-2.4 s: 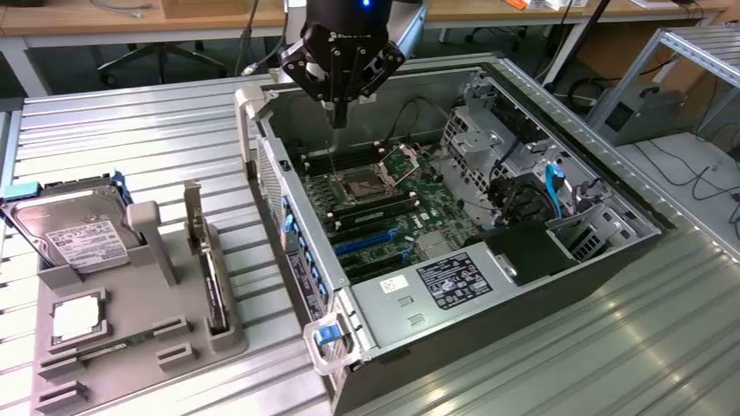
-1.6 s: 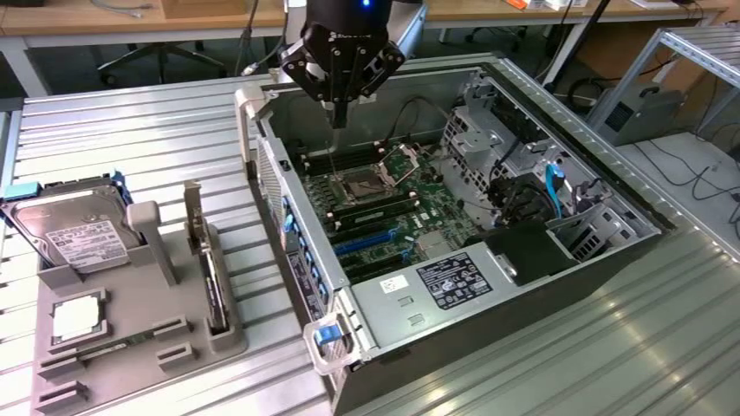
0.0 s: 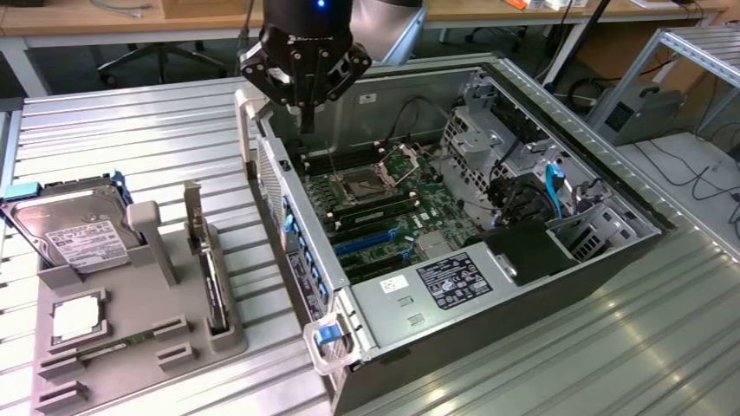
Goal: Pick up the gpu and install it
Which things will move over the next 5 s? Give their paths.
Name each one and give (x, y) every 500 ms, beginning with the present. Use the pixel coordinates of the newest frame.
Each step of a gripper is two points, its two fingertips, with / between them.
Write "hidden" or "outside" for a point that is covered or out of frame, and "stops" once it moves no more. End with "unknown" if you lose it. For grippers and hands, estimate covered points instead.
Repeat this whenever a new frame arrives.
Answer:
black two-finger gripper: (304, 133)/(311, 133) (291, 135)/(298, 135) (279, 137)/(286, 137) (266, 139)/(273, 139) (253, 141)/(260, 141) (235, 143)/(243, 143) (216, 147)/(223, 146) (198, 150)/(207, 148) (185, 152)/(195, 151) (181, 153)/(190, 152) (179, 154)/(188, 153)

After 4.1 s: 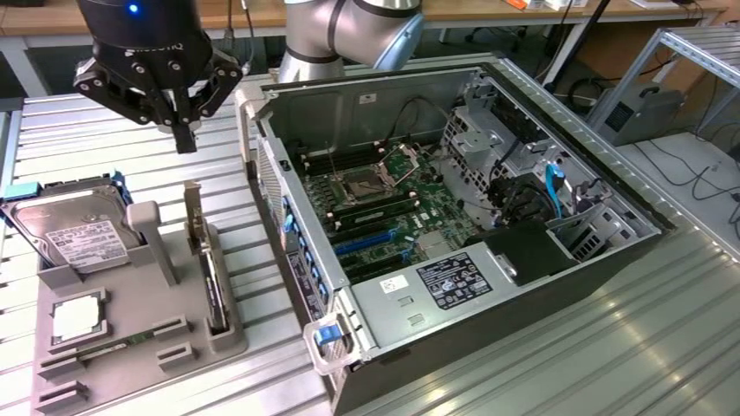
black two-finger gripper: (183, 153)/(192, 151) (180, 153)/(189, 152) (178, 154)/(188, 153) (177, 157)/(186, 156) (175, 160)/(184, 159) (175, 165)/(184, 164) (176, 174)/(185, 173) (176, 184)/(185, 182) (176, 193)/(185, 191) (175, 201)/(184, 198) (175, 208)/(184, 206)

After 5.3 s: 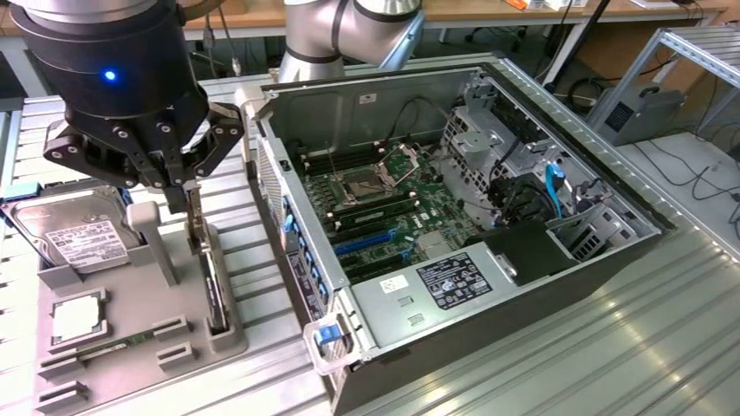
black two-finger gripper: (175, 213)/(184, 210) (175, 218)/(184, 216) (175, 218)/(184, 216) (175, 218)/(184, 216) (168, 220)/(191, 215) (157, 223)/(203, 214) (153, 224)/(208, 213) (150, 226)/(213, 213) (150, 231)/(217, 218) (153, 238)/(219, 224) (156, 245)/(220, 232)

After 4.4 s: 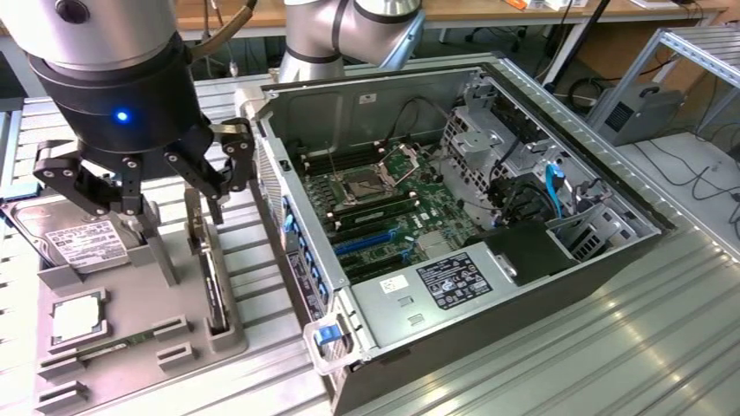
black two-finger gripper: (153, 237)/(219, 223) (155, 243)/(220, 230) (158, 250)/(221, 237) (161, 256)/(223, 243) (164, 262)/(224, 248) (167, 268)/(226, 254) (171, 274)/(228, 261) (174, 281)/(230, 267) (176, 284)/(231, 271) (178, 287)/(232, 274) (181, 290)/(233, 277)

